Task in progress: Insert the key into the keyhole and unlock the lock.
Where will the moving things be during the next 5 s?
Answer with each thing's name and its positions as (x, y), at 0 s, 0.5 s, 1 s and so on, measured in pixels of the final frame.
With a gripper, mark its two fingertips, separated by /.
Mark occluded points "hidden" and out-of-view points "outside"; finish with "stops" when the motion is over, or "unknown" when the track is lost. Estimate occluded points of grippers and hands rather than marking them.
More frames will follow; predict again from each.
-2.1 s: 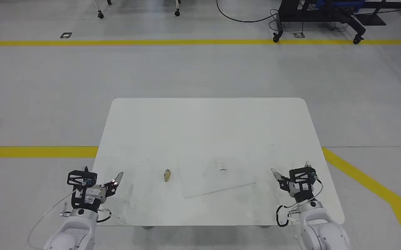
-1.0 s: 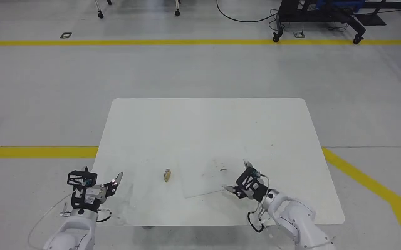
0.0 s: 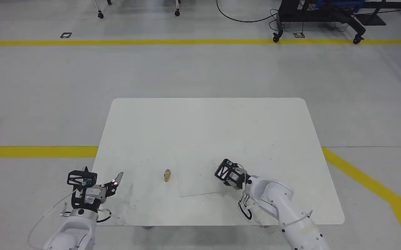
small metal key: hidden (219, 171) hidden hidden (233, 151) (245, 149) (248, 149) (244, 150) (233, 150) (225, 151) (222, 149)
white sheet of paper: (212, 171) (212, 171) (213, 170) (217, 166) (220, 163) (223, 165) stops
robot's left gripper: (84, 169)/(124, 174) (84, 169)/(124, 174) (84, 169)/(124, 174) (84, 169)/(124, 174) (84, 169)/(124, 174) (84, 169)/(124, 174) (84, 169)/(124, 174) (84, 169)/(124, 174) (69, 160)/(117, 165) (160, 146)/(181, 165) (176, 153)/(189, 168)
robot's right gripper: (218, 169)/(218, 168) (222, 167)/(223, 165) (214, 173)/(220, 162) (220, 163)/(220, 162) (229, 151)/(230, 151) (244, 144)/(244, 144) (246, 144)/(247, 144) (239, 143)/(239, 143) (236, 144)/(236, 144) (227, 143)/(227, 143) (222, 141)/(222, 141)

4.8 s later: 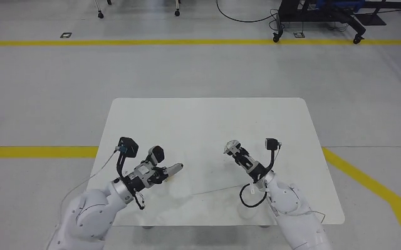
small metal key: (227, 150) (214, 147) (211, 147) (208, 147) (206, 148) stops
robot's left gripper: (161, 149)/(182, 167) (190, 154)/(198, 162) (201, 152)/(205, 154) (202, 152)/(207, 154) (202, 151)/(206, 152) (201, 151)/(204, 151) (202, 152)/(203, 152) (201, 151)/(201, 151) (196, 149)/(196, 149) (195, 151)/(201, 151) (200, 151)/(201, 151)
robot's right gripper: (227, 143)/(227, 143) (215, 140)/(215, 140) (211, 140)/(211, 140) (206, 140)/(206, 140) (204, 141)/(204, 141) stops

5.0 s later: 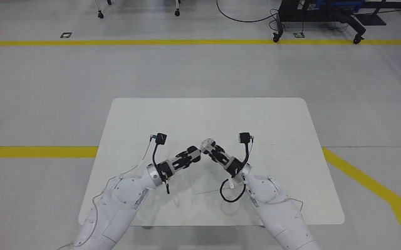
small metal key: (203, 149) (203, 149) (202, 149) (202, 151) (203, 153) (204, 155) (205, 156) (226, 143) (234, 138) stops
robot's left gripper: (200, 151)/(201, 151) (201, 150)/(201, 150) (200, 150)/(200, 150) (201, 153)/(201, 153) (200, 153)/(200, 153) (200, 152)/(200, 152) (200, 153)/(202, 154) (175, 151)/(188, 160) (151, 173)/(178, 193) (161, 170)/(176, 179) (167, 173)/(167, 173)
robot's right gripper: (202, 142)/(202, 142) (201, 142)/(201, 142) (202, 143)/(203, 143) (202, 145)/(202, 145) (204, 149)/(204, 149) (204, 158)/(204, 157) (204, 159)/(204, 159) (225, 144)/(225, 144) (234, 141)/(235, 141) stops

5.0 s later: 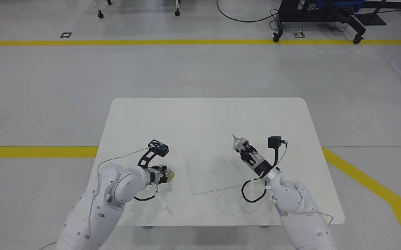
small metal key: (235, 138) (235, 138) (234, 138) (232, 138) (227, 139) (221, 141) (221, 141) (233, 137) (238, 134) (226, 152) (223, 154)
brass padlock: (169, 174) (175, 158) (182, 147) (194, 147) (201, 149) (207, 152) (208, 151) (203, 146) (201, 142) (203, 150) (204, 147)
robot's left gripper: (167, 173)/(167, 173) (175, 146)/(175, 146) (175, 146)/(175, 146) (182, 147)/(182, 147) (209, 150)/(209, 150) (210, 148)/(210, 148) (210, 146)/(210, 146) (203, 140)/(203, 140) (202, 138)/(202, 138) (205, 147)/(205, 147) (208, 142)/(208, 142)
robot's right gripper: (234, 141)/(235, 141) (234, 141)/(235, 141) (234, 141)/(235, 141) (231, 142)/(231, 142) (228, 137)/(228, 137) (220, 142)/(220, 142) (214, 150)/(214, 150) (233, 140)/(233, 140) (238, 137)/(238, 137) (227, 157)/(227, 157) (221, 160)/(221, 160)

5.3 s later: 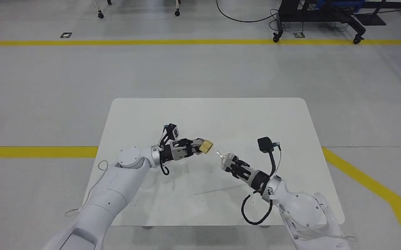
small metal key: (221, 156) (221, 157) (222, 158) (221, 159) (218, 161) (218, 161) (217, 162) (216, 166) (217, 167) (216, 166) (214, 165)
brass padlock: (204, 146) (204, 146) (206, 150) (207, 154) (207, 155) (207, 153) (208, 156) (207, 157) stops
robot's left gripper: (205, 142)/(205, 142) (204, 142)/(204, 142) (207, 149)/(207, 149) (208, 152)/(208, 151) (209, 153)/(209, 153) (207, 151)/(207, 151) (209, 154)/(209, 154) (208, 156)/(208, 155) (209, 159)/(209, 158) stops
robot's right gripper: (221, 159)/(221, 159) (222, 158)/(222, 158) (221, 159)/(221, 160) (220, 164)/(220, 164) (218, 164)/(218, 164) (218, 164)/(218, 164) (217, 166)/(217, 166) (216, 169)/(216, 170) (217, 170)/(217, 170) (216, 171)/(216, 171) (214, 168)/(214, 168)

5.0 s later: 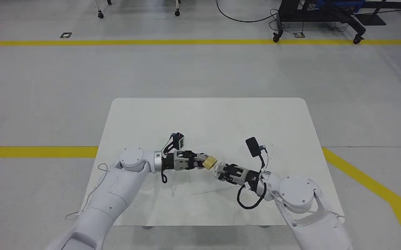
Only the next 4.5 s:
small metal key: (214, 165) (212, 157) (211, 149) (211, 149) (211, 149) (212, 149) (213, 149) (214, 152) (216, 153) (218, 152)
brass padlock: (208, 161) (206, 152) (203, 144) (203, 144) (202, 144) (203, 144) (205, 145) (205, 148) (208, 151) (209, 152)
robot's left gripper: (209, 159)/(209, 158) (203, 144)/(203, 144) (203, 139)/(203, 139) (203, 140)/(203, 140) (202, 139)/(202, 139) (204, 141)/(204, 141) (203, 140)/(203, 140) (206, 145)/(206, 145) (206, 148)/(206, 148) (206, 149)/(206, 149)
robot's right gripper: (214, 168)/(214, 168) (217, 153)/(226, 167) (219, 151)/(229, 171) (218, 147)/(218, 156) (214, 147)/(213, 154) (211, 149)/(211, 151) (213, 149)/(213, 150) (214, 151)/(213, 152) (216, 153)/(216, 153) (225, 143)/(223, 150)

